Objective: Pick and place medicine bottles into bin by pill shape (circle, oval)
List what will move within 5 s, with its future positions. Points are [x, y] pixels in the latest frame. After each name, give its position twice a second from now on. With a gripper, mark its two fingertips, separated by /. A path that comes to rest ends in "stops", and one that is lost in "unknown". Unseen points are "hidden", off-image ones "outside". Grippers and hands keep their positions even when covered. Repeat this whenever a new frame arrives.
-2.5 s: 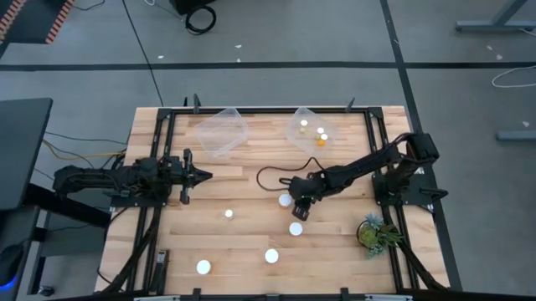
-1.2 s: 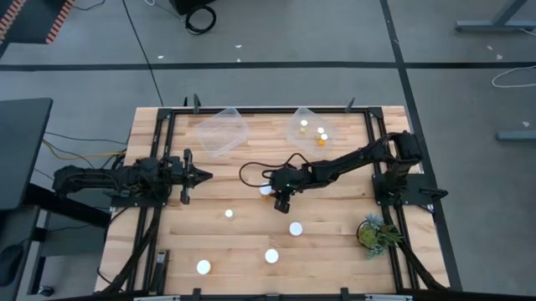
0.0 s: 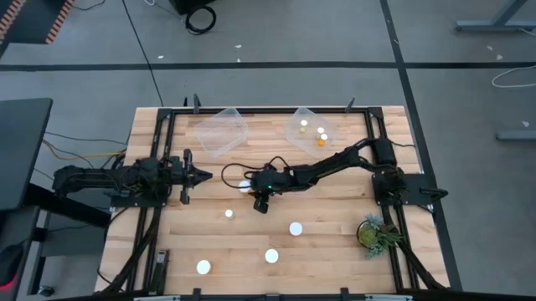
robot's left gripper: [213, 175]/[213, 177] [213, 175]/[213, 177] [213, 175]/[213, 177] [213, 175]/[213, 177] [212, 173]/[212, 175] [208, 164]/[208, 166] [215, 142]/[218, 147] [212, 164]/[215, 169] [213, 169]/[216, 175] [219, 172]/[223, 182] [224, 180]/[228, 196]
robot's right gripper: [249, 194]/[251, 187] [250, 187]/[252, 179] [270, 175]/[272, 167] [291, 170]/[293, 161] [297, 171]/[297, 162] [311, 143]/[313, 133] [318, 123]/[321, 112] [307, 128]/[310, 117] [301, 118]/[302, 108] stops

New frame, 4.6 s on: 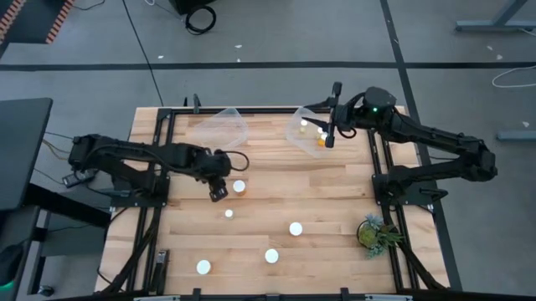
robot's left gripper: [221, 174]/[225, 184] [225, 180]/[230, 196] [235, 176]/[240, 193] [234, 176]/[240, 193] [234, 178]/[241, 194] [236, 178]/[242, 194] [237, 179]/[243, 195] [237, 182]/[242, 195] [240, 182]/[243, 192] [244, 175]/[248, 184] [246, 159]/[249, 169]
robot's right gripper: [302, 117]/[303, 107] [306, 119]/[307, 109] [310, 120]/[311, 110] [312, 115]/[313, 106] [314, 116]/[314, 107] [314, 117]/[314, 107] [314, 118]/[314, 108] stops

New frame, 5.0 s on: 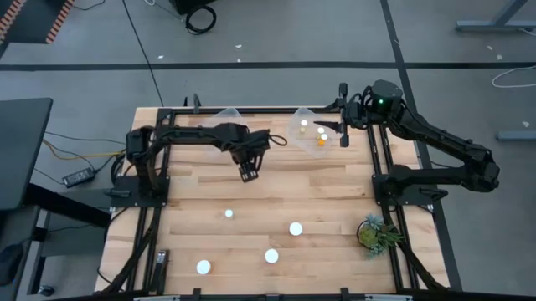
robot's left gripper: [246, 159]/[249, 169] [235, 149]/[239, 159] [227, 133]/[232, 142] [224, 117]/[231, 125] [225, 120]/[232, 127] [227, 123]/[233, 130] [226, 120]/[232, 128] [224, 118]/[232, 127] [225, 112]/[234, 122] [233, 128]/[240, 140] [244, 167]/[249, 179]

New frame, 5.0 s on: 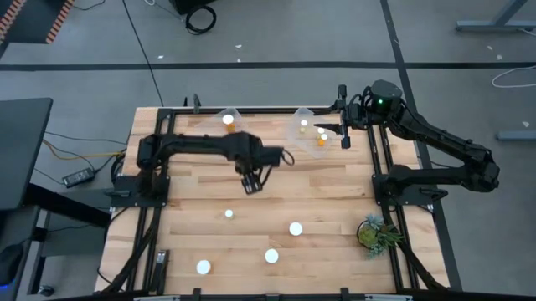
robot's left gripper: [244, 167]/[249, 179] [260, 192]/[264, 205] [270, 204]/[273, 219] [262, 224]/[267, 239] [221, 244]/[230, 257] [201, 258]/[208, 264] [188, 286]/[198, 289] [187, 277]/[204, 283] [189, 274]/[205, 280] [197, 267]/[212, 274] [204, 261]/[219, 269]

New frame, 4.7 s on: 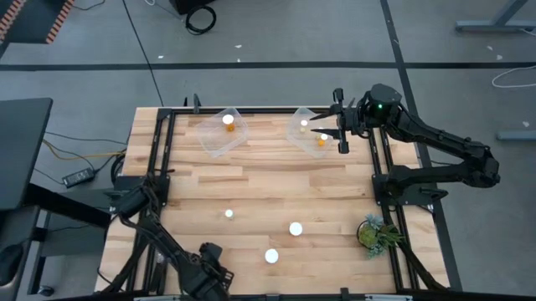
robot's left gripper: [201, 263]/[216, 271] [204, 263]/[216, 270] [212, 253]/[221, 262] [228, 225]/[235, 235] [228, 195]/[233, 205] [231, 162]/[235, 172] [223, 136]/[228, 145] [215, 127]/[221, 134] [207, 137]/[213, 144] [208, 134]/[215, 142] [206, 131]/[213, 140]

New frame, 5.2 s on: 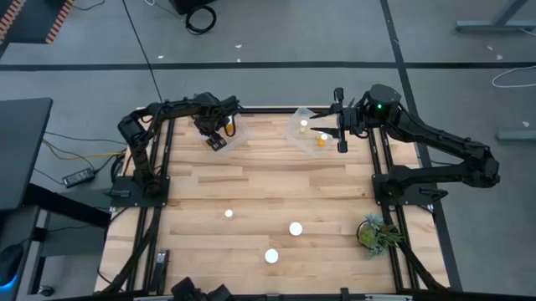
robot's left gripper: [203, 132]/[210, 142] [206, 128]/[212, 137] [210, 129]/[216, 138] [211, 128]/[218, 138] [218, 123]/[227, 135] [237, 158]/[243, 172] [234, 181]/[240, 195] [233, 197]/[240, 211] [234, 201]/[242, 215] [228, 207]/[235, 221] [227, 211]/[232, 222]

